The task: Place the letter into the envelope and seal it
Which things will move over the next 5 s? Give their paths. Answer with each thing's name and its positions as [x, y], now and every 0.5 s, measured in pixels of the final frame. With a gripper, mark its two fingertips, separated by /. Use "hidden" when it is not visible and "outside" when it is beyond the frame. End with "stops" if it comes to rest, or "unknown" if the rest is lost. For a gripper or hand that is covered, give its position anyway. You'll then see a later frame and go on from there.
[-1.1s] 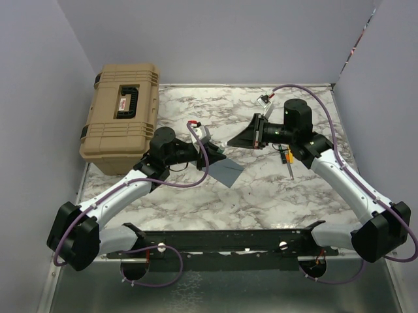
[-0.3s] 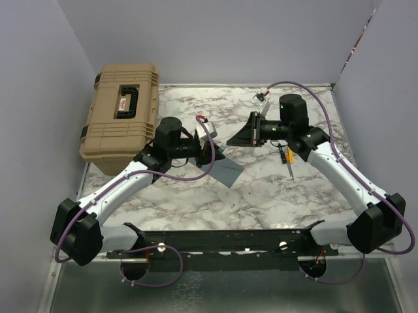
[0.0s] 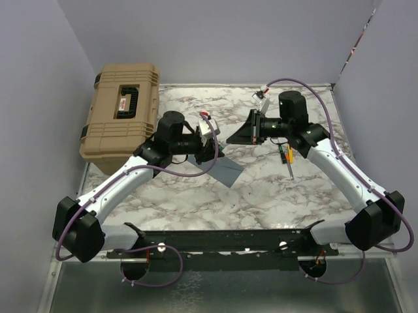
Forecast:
green and white glue stick: [219, 149] [220, 149] [223, 149] hidden hidden hidden hidden [221, 172] hidden [263, 170] [281, 168]
robot's left gripper: [224, 152]/[225, 154] [222, 153]/[223, 155] [219, 155]/[219, 157] [216, 159]/[217, 162] [214, 164]/[214, 167] [210, 170]/[211, 173] [217, 173]/[218, 176] [221, 177]/[223, 178] [251, 165]/[253, 165] [260, 170]/[267, 168] [250, 164]/[267, 161]
robot's right gripper: [228, 142]/[229, 142] [228, 144]/[228, 144] [226, 148]/[226, 148] [223, 155]/[223, 155] [220, 160]/[220, 161] [215, 166]/[216, 167] [220, 166]/[225, 168] [248, 146]/[262, 151] [273, 157]/[288, 164] [280, 163]/[295, 171] [285, 168]/[309, 178]

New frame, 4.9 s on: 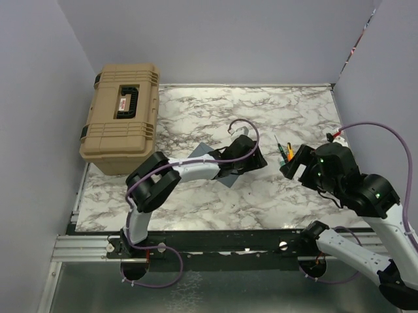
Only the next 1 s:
robot's left gripper: [253, 167]/[266, 163] [229, 157]/[255, 157] [163, 139]/[190, 136]
robot's right gripper: [283, 168]/[304, 177] [302, 164]/[329, 173] [318, 144]/[349, 150]

